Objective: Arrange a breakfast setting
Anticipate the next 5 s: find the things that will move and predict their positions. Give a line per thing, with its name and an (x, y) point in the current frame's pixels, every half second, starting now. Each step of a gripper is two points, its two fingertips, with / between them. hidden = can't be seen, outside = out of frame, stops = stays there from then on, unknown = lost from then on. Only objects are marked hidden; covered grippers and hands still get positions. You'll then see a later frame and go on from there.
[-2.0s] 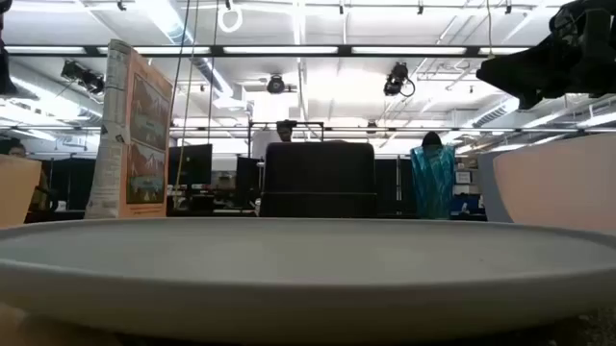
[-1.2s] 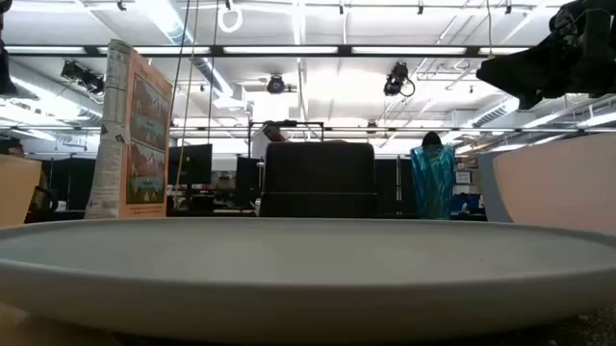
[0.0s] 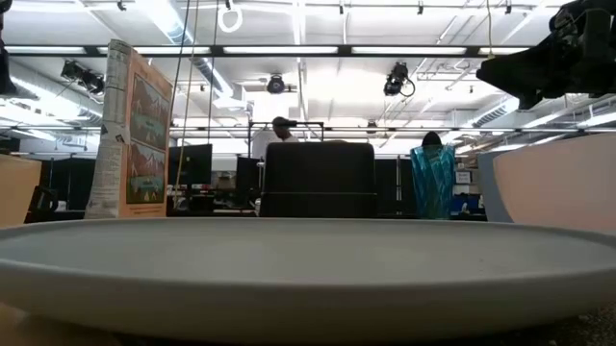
robot's left gripper: outside outside outside outside outside (149, 46)/(149, 43) (149, 43)/(148, 40) (149, 45)/(148, 42) (149, 46)/(149, 42) (148, 40)/(147, 36) (129, 4)/outside
robot's right gripper: (479, 69)/(475, 76) (479, 69)/(475, 76) (479, 70)/(475, 76) (479, 70)/(475, 76) (479, 70)/(475, 76) (482, 40)/(479, 50) (490, 56)/(491, 70) (494, 40)/(491, 55) (496, 42)/(494, 58) (495, 35)/(492, 52) (498, 22)/(495, 38)

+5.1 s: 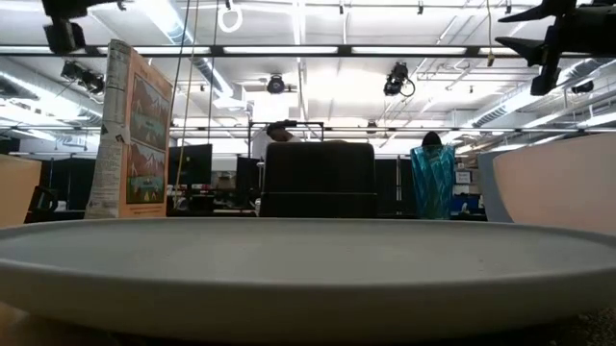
orange Cheerios cereal box: (131, 137) (131, 137) (131, 137) (131, 137) (131, 137) (131, 137) (131, 139) (126, 143) (131, 127) (151, 53) (164, 50)
robot's left gripper: (125, 1)/outside (89, 38)/(95, 28) (77, 87)/(99, 78) (81, 109)/(107, 103) (95, 116)/(123, 110) (113, 96)/(141, 90) (110, 98)/(135, 94) (114, 94)/(133, 92) (123, 78)/(123, 78) outside outside
robot's right gripper: (499, 21)/(496, 38) (497, 26)/(494, 42) (498, 20)/(494, 37) (499, 19)/(495, 36) (498, 20)/(495, 36) (498, 22)/(495, 38) outside/(491, 15) outside outside outside outside

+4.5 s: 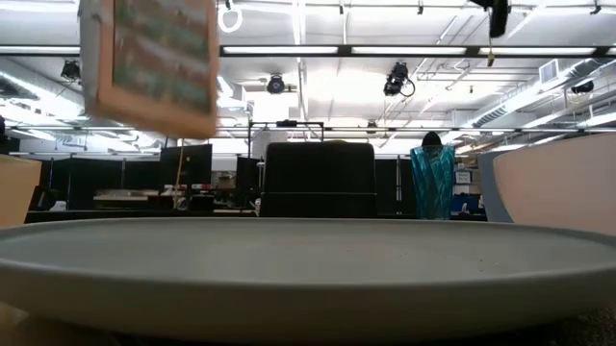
orange Cheerios cereal box: (151, 53) (164, 50) (178, 48) (214, 49) (286, 57) (345, 62) (353, 61) (361, 62) (368, 64) (379, 57) (386, 52)
robot's left gripper: outside outside outside outside outside outside outside outside outside outside (274, 16)/outside

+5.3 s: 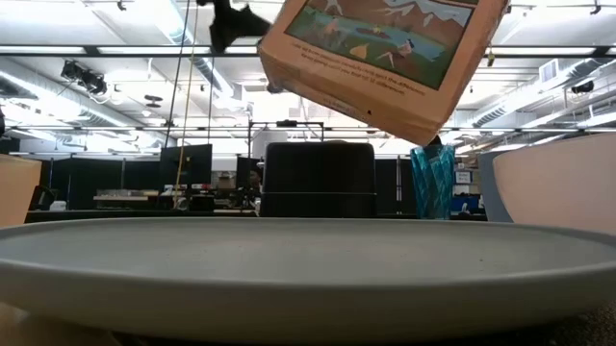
orange Cheerios cereal box: (385, 48) (376, 43) (366, 40) (353, 37) (334, 29) (337, 24) (367, 33) (389, 37) (397, 30) (403, 36) (399, 35)
robot's left gripper: (278, 38)/outside (300, 64)/(303, 12) (299, 51)/(300, 23) (282, 41)/(281, 11) (258, 15)/outside outside outside outside outside (264, 0)/outside (264, 0)/outside

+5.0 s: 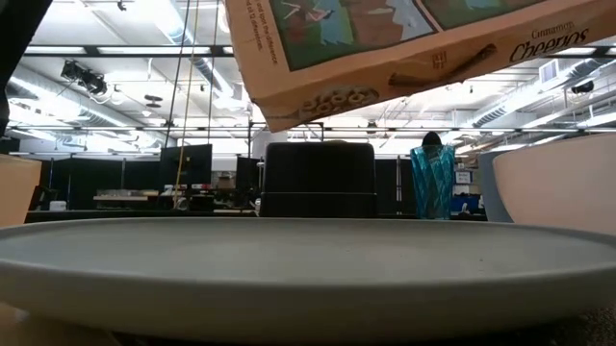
orange Cheerios cereal box: (399, 35) (404, 37) (419, 37) (422, 35) (422, 40) (420, 49) (418, 51) (416, 49) (414, 46) (411, 46) (407, 46)
robot's left gripper: (264, 0)/outside (269, 9)/outside (292, 18)/outside (304, 19)/outside (296, 17)/outside (280, 39)/(274, 15) (280, 33)/(275, 5) (284, 30)/(280, 3) (285, 32)/(281, 6) (268, 21)/outside (271, 28)/(266, 2)

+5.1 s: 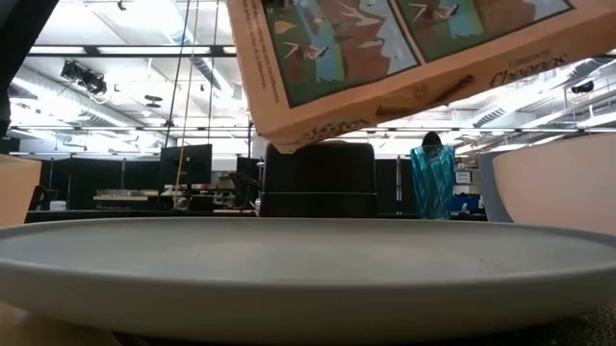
orange Cheerios cereal box: (406, 46) (405, 46) (396, 43) (394, 38) (399, 39) (406, 42) (413, 42) (416, 40) (409, 37) stops
robot's left gripper: (271, 28)/(266, 3) (273, 31)/(269, 10) (271, 29)/(268, 9) (269, 20)/outside (269, 15)/outside (268, 3)/outside outside outside outside outside (230, 30)/outside

